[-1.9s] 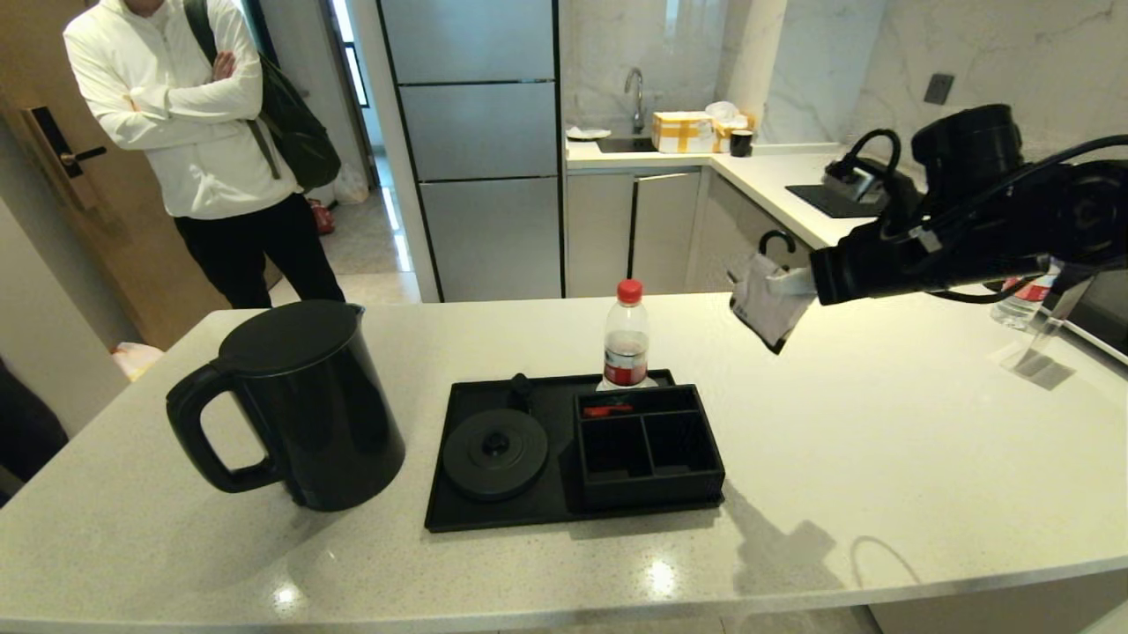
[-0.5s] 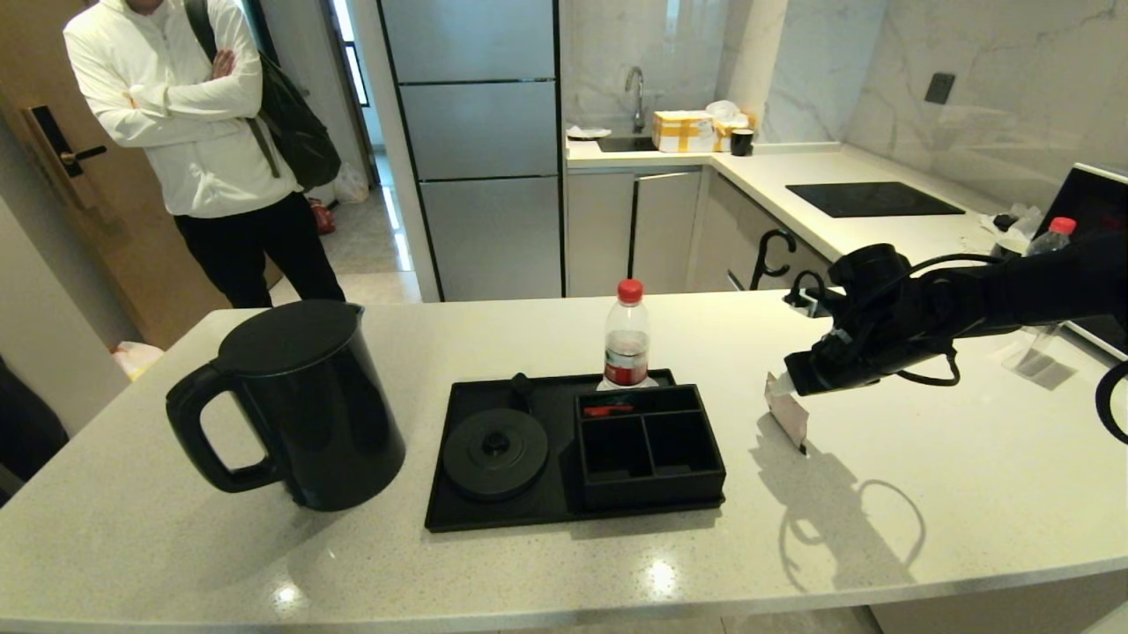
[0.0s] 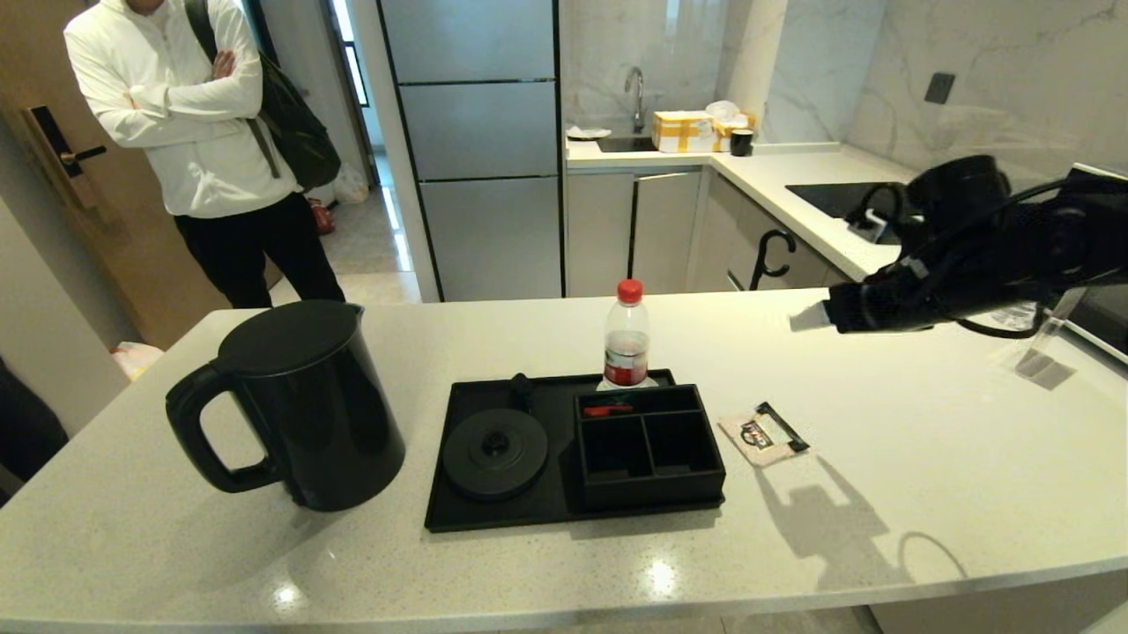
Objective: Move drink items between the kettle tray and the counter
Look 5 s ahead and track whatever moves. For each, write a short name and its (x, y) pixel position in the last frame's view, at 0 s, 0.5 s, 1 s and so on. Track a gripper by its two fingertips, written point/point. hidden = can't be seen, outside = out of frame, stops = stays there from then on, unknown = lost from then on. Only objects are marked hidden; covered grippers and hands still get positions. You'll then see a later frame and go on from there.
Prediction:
robot's right gripper: (786, 330)/(840, 326) (837, 302)/(907, 311) (1090, 269)/outside outside outside outside outside stops

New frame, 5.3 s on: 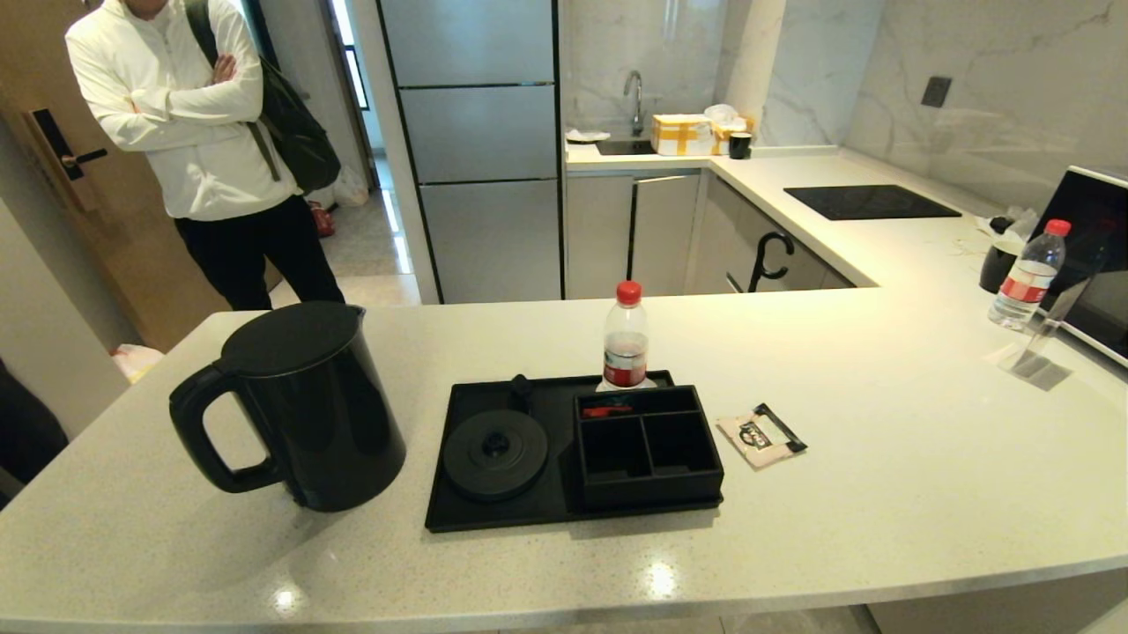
robot's left gripper: outside outside (33, 495)/(40, 494) (188, 467)/(193, 466) (180, 454)/(185, 453) (185, 460)/(190, 459) (156, 476)/(226, 463) (124, 475)/(239, 451) (131, 466)/(254, 437) (124, 462)/(248, 430) (105, 461)/(233, 424)

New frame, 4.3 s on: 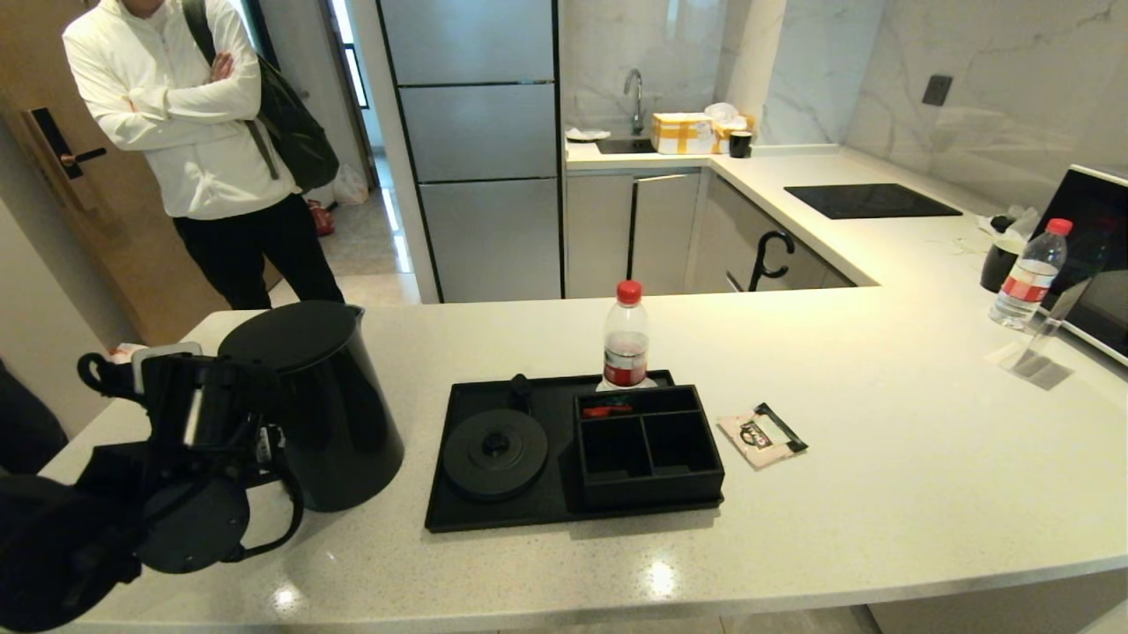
black electric kettle: (303, 407) (301, 405) (299, 403) (298, 402) (298, 402) (298, 402) (296, 402) (293, 403) (298, 396) (338, 361) (405, 336)
robot's left gripper: (127, 464)/(250, 432) (116, 460)/(240, 425) (97, 460)/(228, 421) (90, 463)/(217, 422) (79, 448)/(204, 409) (89, 439)/(208, 409) (111, 447)/(219, 420) (157, 434)/(195, 425) (180, 415)/(210, 408) (219, 341)/(243, 335) (293, 311)/(316, 307)

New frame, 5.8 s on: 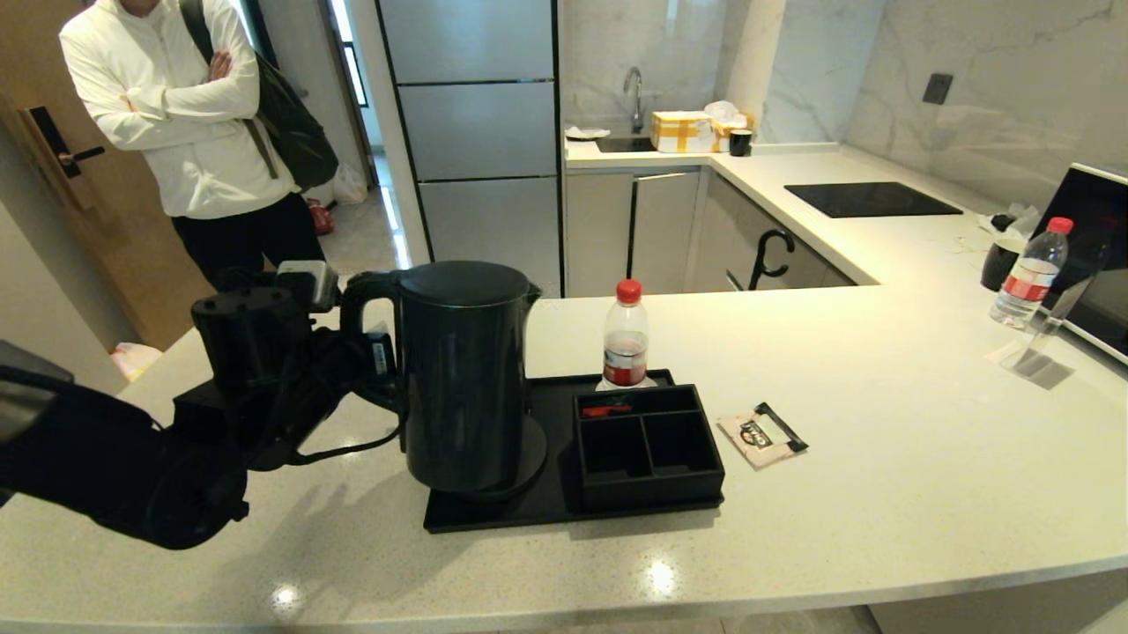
black electric kettle: (455, 373) (468, 380) (472, 386) (474, 389) (477, 388) (480, 388) (481, 389) (483, 391) (481, 396) stops
robot's left gripper: (354, 328)/(375, 328) (376, 339)/(395, 340) (382, 354)/(401, 356) (387, 350)/(405, 353) (393, 344)/(410, 347) (397, 353)/(414, 356) (398, 354)/(415, 357) (396, 356)/(413, 359) (392, 362)/(409, 365) stops

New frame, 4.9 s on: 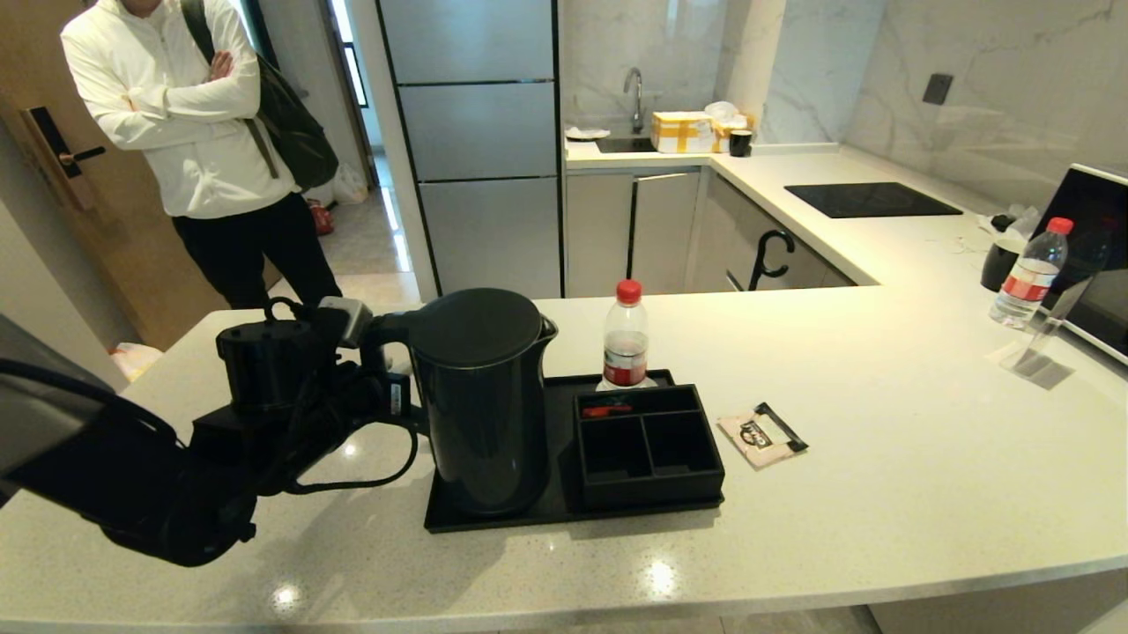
robot's left gripper: (387, 365)/(404, 368) (388, 360)/(405, 363) (373, 355)/(421, 362) (365, 355)/(432, 365) (363, 361)/(437, 372) (357, 366)/(436, 377) (354, 372)/(435, 383) (345, 375)/(428, 386) (327, 382)/(415, 394) (286, 390)/(385, 401) (157, 421)/(286, 421)

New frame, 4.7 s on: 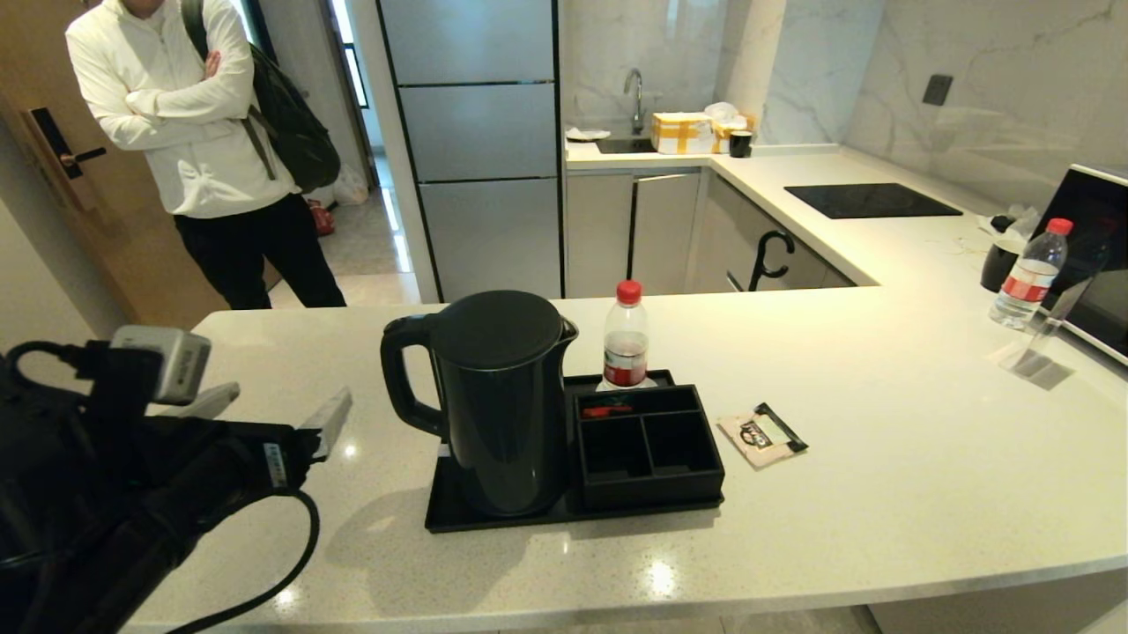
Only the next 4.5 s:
robot's left gripper: (228, 392)/(342, 398) (92, 469)/(197, 460) outside outside outside outside outside stops

